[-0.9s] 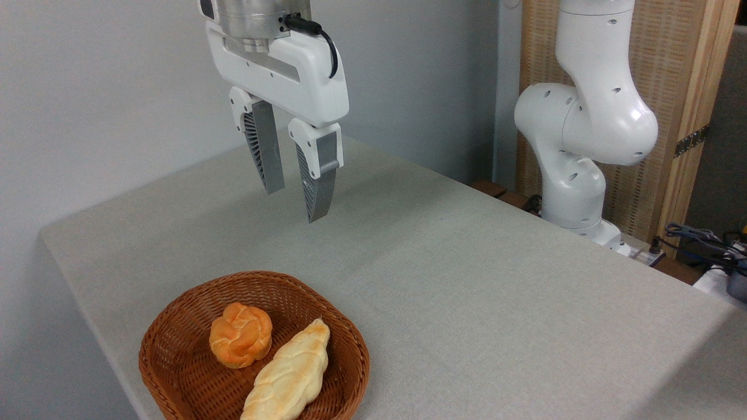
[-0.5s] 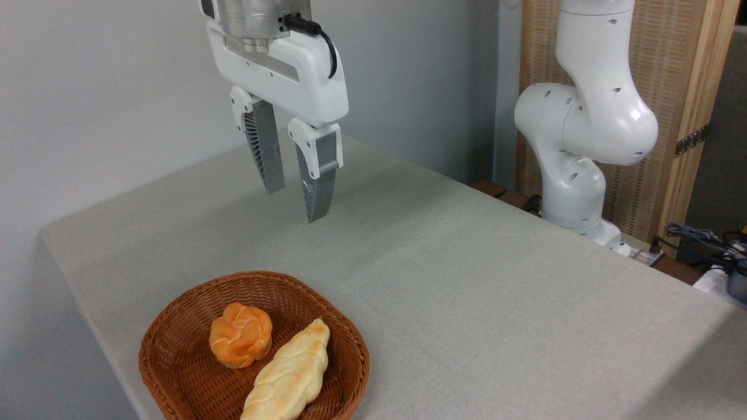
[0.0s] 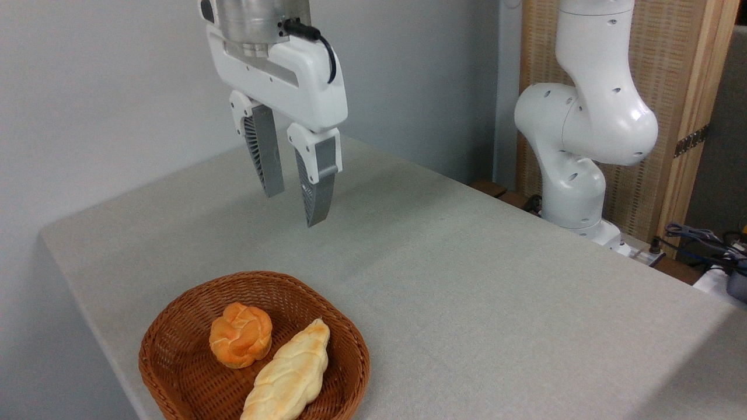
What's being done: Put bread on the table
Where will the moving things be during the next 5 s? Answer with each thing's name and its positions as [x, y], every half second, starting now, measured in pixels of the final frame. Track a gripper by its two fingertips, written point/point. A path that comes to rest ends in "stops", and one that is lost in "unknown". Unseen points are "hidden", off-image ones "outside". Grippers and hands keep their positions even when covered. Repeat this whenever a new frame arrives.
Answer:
round orange bread roll: [240, 335] [240, 335] [239, 334] [238, 334] [236, 325] [259, 289] [334, 240] [353, 265] [360, 271] stops
robot gripper: [274, 195]/[315, 223] [238, 274]/[273, 309] [235, 293]/[263, 323] [231, 312]/[254, 336] [229, 311]/[250, 332] [252, 275]/[273, 294] [327, 232]/[344, 247] [341, 246]/[358, 264] [328, 212]/[350, 241] [279, 181]/[315, 210] [261, 187]/[300, 215]

